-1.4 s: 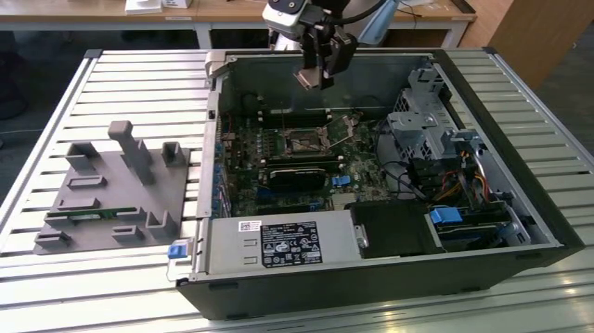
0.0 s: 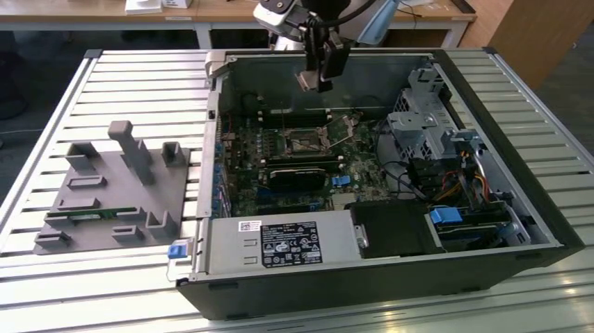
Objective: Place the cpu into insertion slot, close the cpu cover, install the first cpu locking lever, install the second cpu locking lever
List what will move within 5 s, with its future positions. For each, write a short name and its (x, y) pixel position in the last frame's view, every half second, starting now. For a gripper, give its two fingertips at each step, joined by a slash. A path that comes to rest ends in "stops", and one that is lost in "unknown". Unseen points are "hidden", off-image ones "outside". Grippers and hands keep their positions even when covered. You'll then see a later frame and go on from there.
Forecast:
silver CPU chip: (311, 80) (311, 80) (311, 81) (311, 82) (311, 83) (311, 84) (311, 86) (311, 88) (311, 91) stops
gripper: (322, 100)/(313, 82) (322, 101)/(314, 83) (321, 101)/(314, 84) (321, 102)/(314, 85) (321, 104)/(314, 86) (321, 105)/(314, 87) (320, 106)/(314, 88) (319, 109)/(314, 91) (319, 112)/(313, 94) stops

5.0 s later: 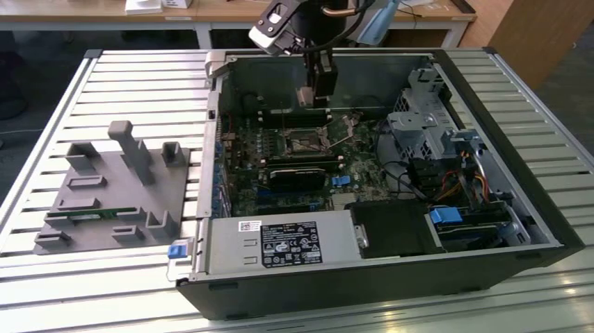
silver CPU chip: (310, 95) (310, 98) (310, 100) (309, 103) (309, 105) (309, 107) stops
gripper: (318, 115)/(313, 97) (318, 116)/(313, 98) (318, 118)/(313, 101) (317, 122)/(312, 105) (317, 125)/(312, 107) stops

